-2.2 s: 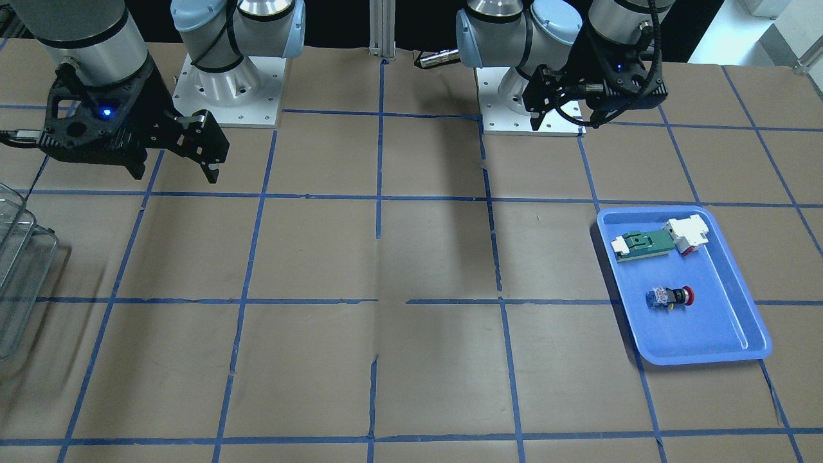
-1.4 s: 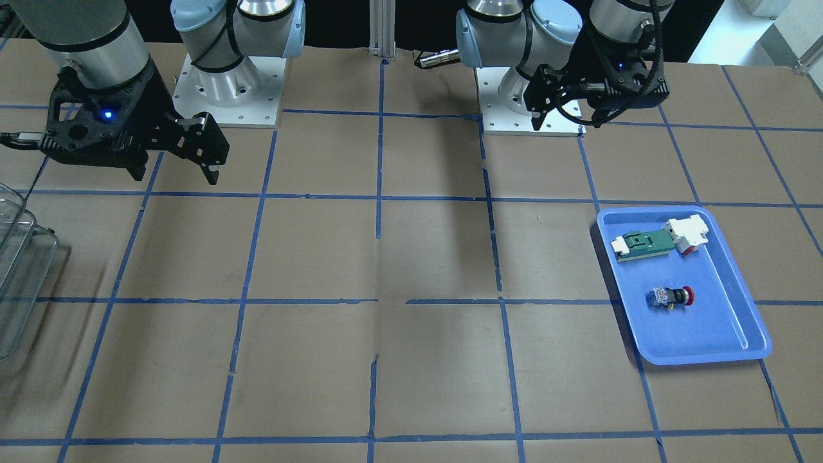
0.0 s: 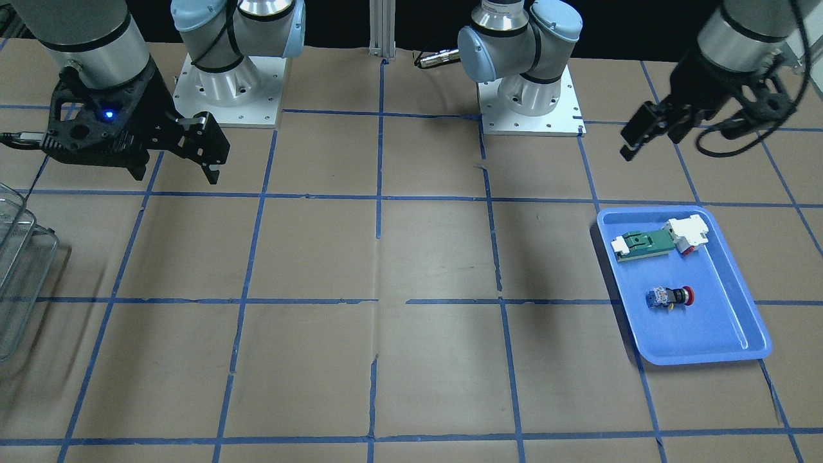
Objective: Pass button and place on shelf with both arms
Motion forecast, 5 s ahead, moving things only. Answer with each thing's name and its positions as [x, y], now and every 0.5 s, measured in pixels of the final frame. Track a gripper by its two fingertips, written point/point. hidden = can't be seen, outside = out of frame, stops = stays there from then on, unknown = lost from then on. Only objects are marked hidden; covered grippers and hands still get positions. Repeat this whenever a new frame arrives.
robot's left gripper: [688, 146]/[651, 166] [745, 183]/[739, 217] [753, 229]/[764, 268] [718, 262]/[736, 302] [699, 274]/[719, 313] [686, 272]/[704, 311] [681, 275]/[697, 313] [677, 278]/[693, 316] [671, 276]/[686, 313] [672, 283]/[682, 308] [676, 280]/[682, 297]

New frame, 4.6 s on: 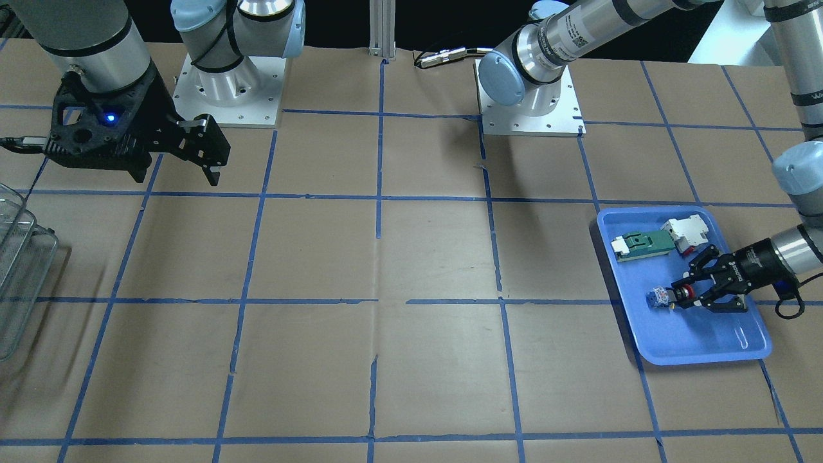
red push button: [670, 297] [661, 288] [652, 280] [569, 264] [464, 246] [379, 231] [350, 224] [322, 217] [307, 212] stops
robot's left gripper: [672, 285]/[680, 306] [680, 278]/[686, 296] [667, 274]/[670, 294] [584, 265]/[583, 287] [461, 236]/[458, 260] [389, 221]/[384, 246] [345, 214]/[340, 238] [325, 205]/[321, 229] [321, 206]/[317, 230] stops
robot's right gripper: [213, 179]/[146, 176] [215, 179]/[148, 176] [215, 173]/[146, 176] [224, 158]/[154, 177] [230, 139]/[170, 176] [219, 134]/[182, 184] [226, 136]/[197, 188] [273, 148]/[246, 199] [275, 155]/[258, 207] [278, 162]/[262, 216] [291, 169]/[278, 224]

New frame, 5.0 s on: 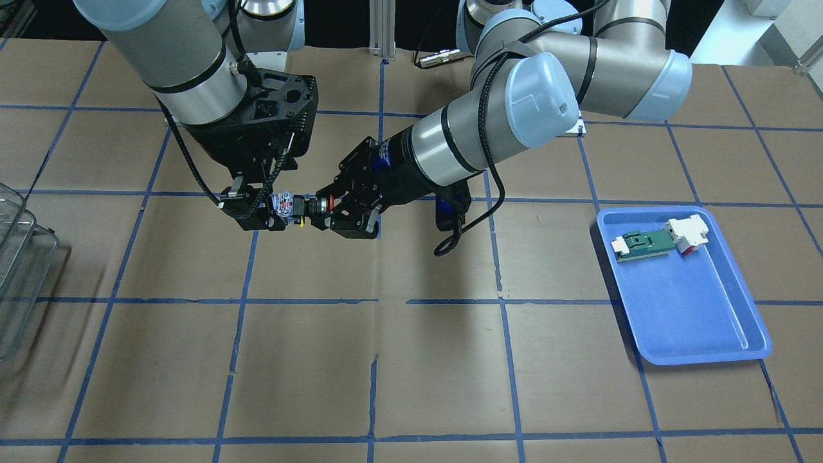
red push button: [304, 207] [305, 205] [305, 203] [306, 202] [304, 202] [287, 203] [212, 211] [61, 231] hidden hidden hidden
robot's left gripper: [319, 200]/[315, 224] [320, 199]/[316, 223] [320, 198]/[316, 222] [320, 197]/[316, 221] [328, 186]/[321, 232] [356, 199]/[351, 253] [489, 246]/[480, 292] [599, 191]/[562, 221] [647, 137]/[594, 161] [629, 142]/[570, 148] [608, 140]/[551, 139]
robot's right gripper: [291, 169]/[278, 224] [293, 170]/[281, 224] [293, 183]/[286, 218] [293, 190]/[288, 215] [293, 191]/[288, 215] [282, 193]/[277, 217] [204, 197]/[193, 223] [51, 210]/[34, 236] outside outside outside

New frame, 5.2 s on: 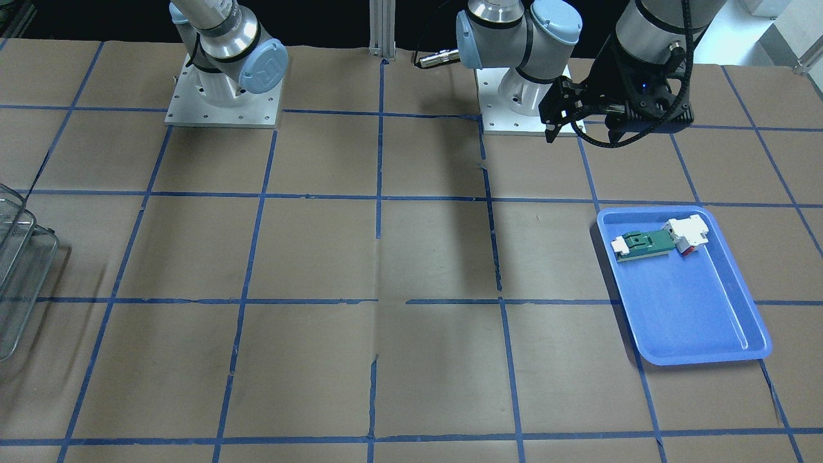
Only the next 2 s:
robot's right gripper: outside outside [120, 144]/[69, 194] [222, 139]/[159, 174] [205, 164]/[132, 174]

